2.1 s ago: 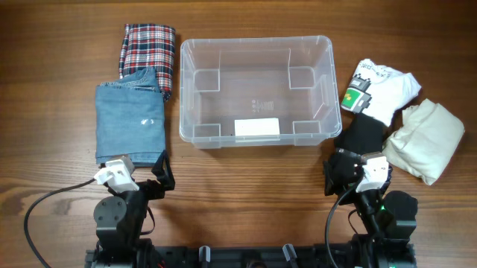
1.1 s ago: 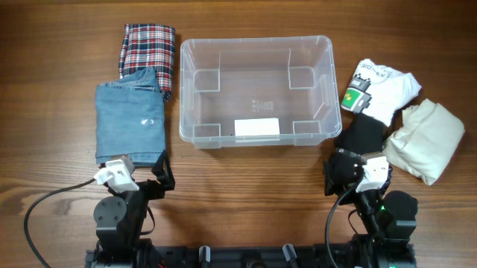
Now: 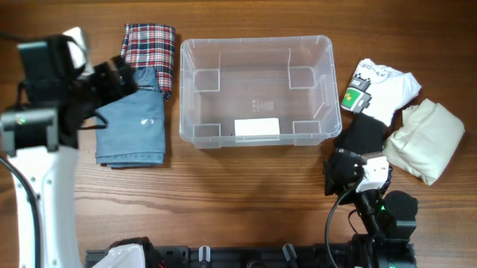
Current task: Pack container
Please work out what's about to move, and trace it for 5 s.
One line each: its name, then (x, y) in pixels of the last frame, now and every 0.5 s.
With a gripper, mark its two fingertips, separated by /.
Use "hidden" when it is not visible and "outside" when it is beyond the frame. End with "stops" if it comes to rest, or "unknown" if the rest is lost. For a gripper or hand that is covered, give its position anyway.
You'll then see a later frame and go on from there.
folded blue jeans: (130, 119) (137, 123) (143, 127) (168, 118) (219, 92) (271, 65) (287, 87) (282, 91) stops
folded plaid cloth: (148, 60) (149, 61) (150, 61) (151, 61) (151, 61) (151, 61) (151, 61) (151, 61) (151, 61) (153, 64) (183, 72)
robot's left gripper: (87, 86)/(130, 70) (78, 122)/(106, 104) (117, 120)/(122, 116) (116, 94)/(118, 92) (211, 58)/(214, 57) (262, 60)/(265, 59) (278, 84)/(288, 79) (163, 51)/(194, 34) (121, 74)/(147, 58) (142, 70)/(147, 68) (145, 39)/(147, 38)

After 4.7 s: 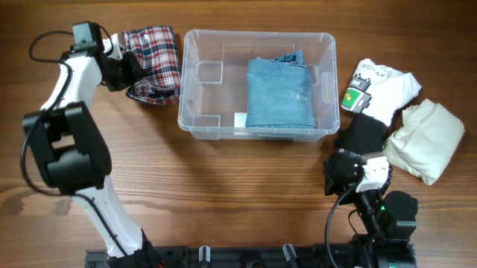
folded plaid cloth: (154, 65) (203, 76) (241, 84) (233, 85) (224, 86) (217, 87) stops
robot's left gripper: (143, 73)/(145, 72) (197, 48)/(199, 48) (227, 94)/(229, 94) (201, 95)/(216, 92) (242, 104)/(246, 105) (223, 75)/(252, 78) (133, 38)/(176, 25) (70, 74)/(111, 48) stops
robot's right gripper: (325, 164)/(362, 156) (325, 164)/(362, 156) (325, 164)/(362, 156) (325, 164)/(362, 156) (325, 164)/(362, 156) (325, 164)/(362, 156) (321, 163)/(357, 153) (320, 158)/(353, 150) (315, 142)/(345, 137) (333, 131)/(371, 126) (397, 92)/(424, 118)

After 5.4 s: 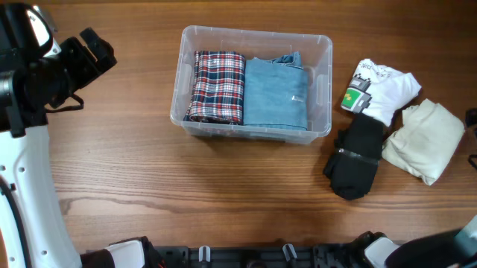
folded cream cloth: (425, 141) (425, 141) (424, 139) (422, 80) (314, 70) (289, 77) (291, 85) stops
robot's right gripper: (468, 115)/outside (444, 142)/(455, 173) (435, 151)/(438, 158) (462, 97)/(464, 99) (315, 69)/(318, 70) (306, 83)/(317, 89) (322, 106)/(334, 108) (327, 119)/(354, 119) (326, 121)/(355, 122) (326, 121)/(356, 122) (335, 118)/(375, 123)

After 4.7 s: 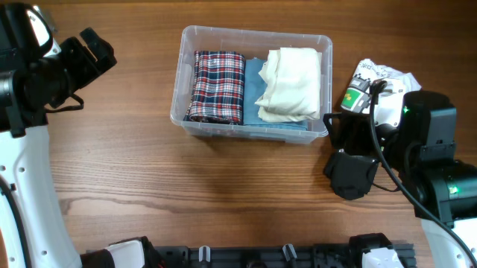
rolled black garment: (356, 156) (356, 156) (354, 155) (355, 153) (356, 119) (261, 92) (240, 88) stops
white printed t-shirt: (379, 91) (379, 91) (379, 91) (379, 91) (379, 91) (379, 91) (379, 91) (379, 91) (376, 92) (310, 70) (243, 48)
robot's right gripper: (327, 120)/(358, 121) (378, 111)/(415, 131) (367, 119)/(394, 140) (348, 136)/(360, 146) (382, 80)/(392, 82) (232, 47)/(239, 48) (305, 35)/(323, 43) (390, 83)/(410, 107) (378, 101)/(386, 111) (389, 61)/(394, 64) (246, 53)/(250, 54)

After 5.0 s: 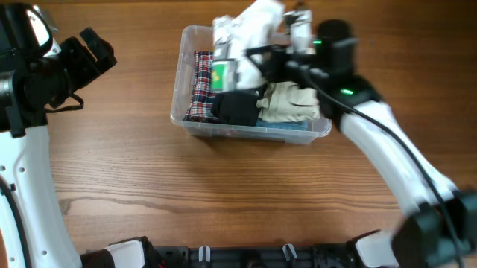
white printed t-shirt: (243, 48) (221, 74) stops
robot's left gripper: (70, 75)/(110, 49) (70, 75)/(110, 49) (70, 75)/(110, 49) (70, 75)/(110, 49) (70, 75)/(110, 49) (70, 75)/(110, 49) (70, 75)/(110, 49) (70, 75)/(110, 49) (70, 75)/(110, 49) (70, 75)/(110, 49) (73, 88)/(119, 65)
robot's right gripper: (246, 53)/(250, 54) (226, 85)/(238, 88) (226, 62)/(227, 61) (219, 93)/(223, 93) (288, 94)/(335, 70) (325, 144)/(374, 121) (354, 136)/(404, 132) (349, 158)/(392, 160) (340, 153)/(377, 158) stops

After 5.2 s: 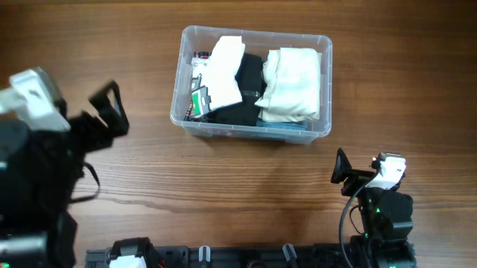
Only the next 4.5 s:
robot's left gripper: (63, 97)/(114, 83) (109, 162)/(150, 155) (124, 166)/(161, 160) stops

